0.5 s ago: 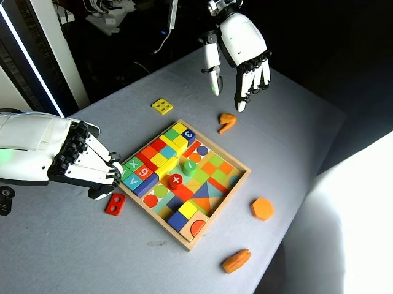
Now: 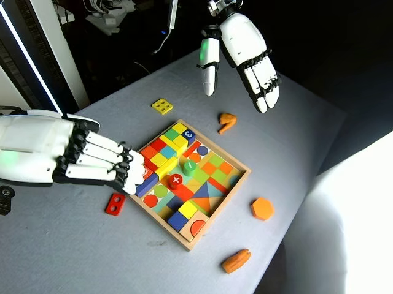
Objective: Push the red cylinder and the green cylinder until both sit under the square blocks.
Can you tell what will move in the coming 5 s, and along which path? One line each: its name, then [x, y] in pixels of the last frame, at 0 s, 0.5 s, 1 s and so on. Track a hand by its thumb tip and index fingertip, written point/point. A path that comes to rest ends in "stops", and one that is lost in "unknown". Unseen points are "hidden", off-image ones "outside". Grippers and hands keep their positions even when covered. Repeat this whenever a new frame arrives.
left robot hand: [103, 146]/[142, 160] [129, 150]/[167, 168] [156, 153]/[192, 175] [173, 156]/[208, 178] [170, 158]/[204, 179] [164, 161]/[197, 184] [153, 166]/[184, 192] [145, 168]/[174, 196] [140, 168]/[170, 196] [136, 168]/[166, 197] [137, 165]/[167, 194]
right robot hand: [209, 94]/[263, 111] [208, 94]/[261, 112] [206, 94]/[259, 113] [207, 93]/[260, 112] [213, 93]/[265, 109] [218, 92]/[269, 106] [221, 92]/[271, 104] [221, 92]/[271, 103] [219, 92]/[269, 104] stops

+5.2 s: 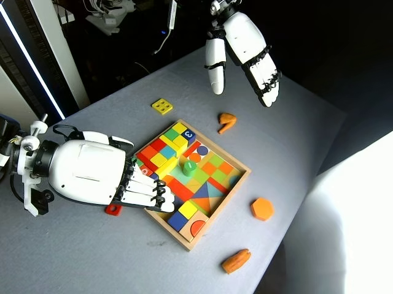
left robot hand: [138, 163]/[169, 192] [160, 156]/[193, 182] [179, 149]/[214, 173] [187, 143]/[222, 167] [186, 144]/[221, 168] [182, 146]/[218, 171] [170, 159]/[204, 186] [156, 164]/[187, 191] [152, 160]/[182, 186] [150, 159]/[181, 186] [154, 154]/[188, 183]

